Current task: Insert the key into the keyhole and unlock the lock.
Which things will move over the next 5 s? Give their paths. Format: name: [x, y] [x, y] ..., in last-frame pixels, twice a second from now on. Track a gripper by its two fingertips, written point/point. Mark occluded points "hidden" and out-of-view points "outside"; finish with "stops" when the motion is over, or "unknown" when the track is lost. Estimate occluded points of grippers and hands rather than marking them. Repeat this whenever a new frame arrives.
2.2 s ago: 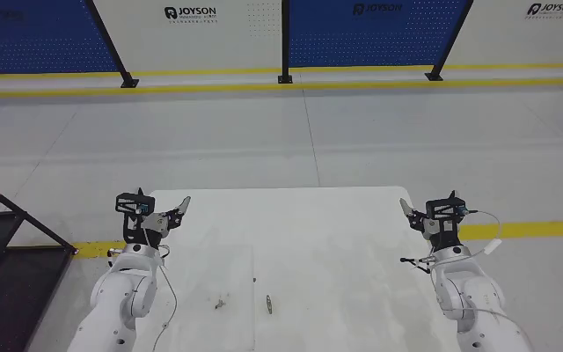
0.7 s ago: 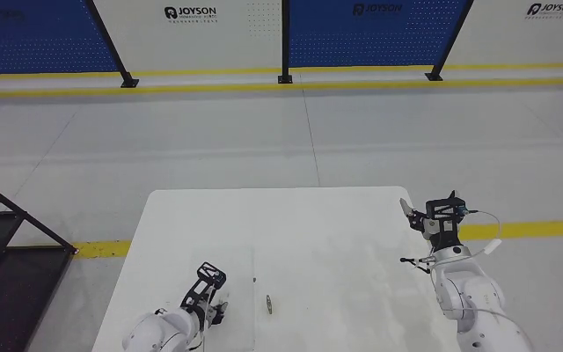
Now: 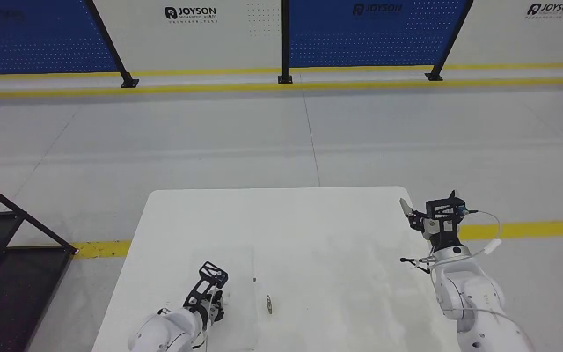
silver key: hidden hidden hidden [204, 273] [201, 271] [200, 270] [200, 270] [200, 270] [217, 266] [235, 261] [236, 261]
brass padlock: [269, 304] [269, 304] [269, 304] [269, 304] [269, 304] [269, 304] [269, 304] [269, 293] [282, 277] [295, 260] [291, 260]
robot's left gripper: [220, 298]/[222, 300] [220, 296]/[220, 296] [213, 287]/[213, 288] [202, 269]/[202, 269] [196, 267]/[197, 268] [196, 267]/[197, 268] [196, 267]/[197, 268] [196, 267]/[197, 267] [209, 260]/[209, 260] [229, 257]/[229, 258] [229, 254]/[229, 255]
robot's right gripper: [398, 201]/[454, 194] [398, 201]/[454, 194] [398, 201]/[454, 194] [380, 222]/[431, 209] [291, 320]/[320, 273] [263, 333]/[290, 286] [260, 315]/[272, 295] [265, 294]/[266, 293] [284, 259]/[285, 258] [293, 259]/[293, 258] [292, 257]/[292, 256]

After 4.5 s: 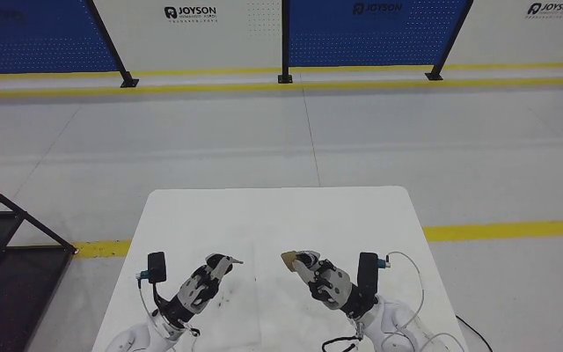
silver key: [235, 261] [236, 261] [238, 261] [245, 263] [254, 266] [255, 264] [253, 261] [254, 261] [255, 262] stops
brass padlock: [295, 260] [291, 260] [287, 260] [283, 260] [280, 259] [278, 258] [276, 259] [277, 259] [279, 258] [275, 260] [271, 262]
robot's left gripper: [229, 257]/[229, 258] [229, 254]/[229, 255] [222, 256]/[222, 256] [239, 265]/[239, 265] [243, 264]/[243, 265] [242, 261]/[242, 262] [242, 260]/[242, 261] [243, 260]/[243, 260] [244, 261]/[244, 262] [245, 261]/[245, 262] [249, 264]/[248, 264]
robot's right gripper: [293, 259]/[293, 258] [292, 257]/[292, 256] [289, 254]/[290, 253] [280, 258]/[280, 257] [277, 256]/[277, 255] [275, 256]/[275, 255] [272, 257]/[272, 256] [274, 258]/[274, 257] [275, 256]/[275, 255] [272, 258]/[273, 257] [267, 261]/[268, 260]

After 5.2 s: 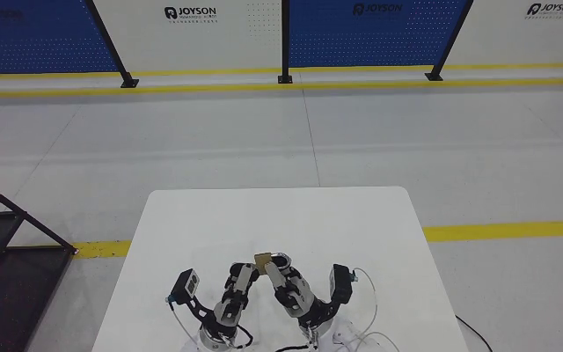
silver key: [258, 266] [261, 263] [260, 264] [259, 266] [259, 268] [261, 273] [261, 276] [260, 278] stops
robot's left gripper: [249, 264]/[249, 265] [242, 252]/[239, 282] [247, 260]/[246, 273] [249, 265]/[249, 271] [250, 267]/[250, 267] [256, 271]/[256, 271] [255, 282]/[255, 283] [255, 285]/[255, 286] [260, 286]/[261, 286] [258, 285]/[259, 285] [222, 255]/[246, 302]
robot's right gripper: [266, 261]/[266, 260] [273, 259]/[273, 258] [272, 258]/[272, 257] [267, 259]/[268, 258] [265, 261]/[266, 260] [269, 262]/[269, 261] [269, 265]/[269, 264] [265, 267]/[265, 267] [263, 268]/[263, 267] [264, 268]/[265, 267] [277, 252]/[277, 251]

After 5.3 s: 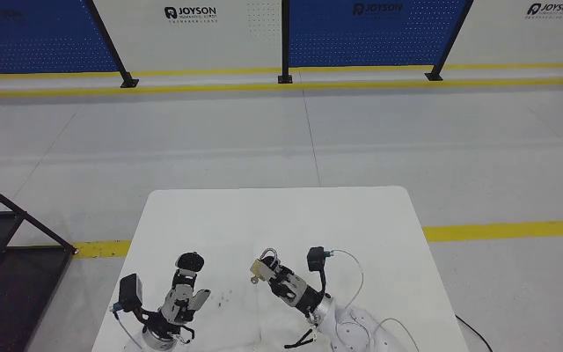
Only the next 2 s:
silver key: [256, 277] [235, 307] [230, 312] hidden [235, 304]
brass padlock: [263, 266] [237, 294] [232, 296] [237, 293] [238, 294]
robot's left gripper: [194, 253]/[207, 296] [173, 263]/[180, 296] stops
robot's right gripper: [257, 264]/[257, 264] [229, 296]/[230, 296] [218, 302]/[230, 294] [217, 293]/[252, 270] [241, 279]/[278, 248]

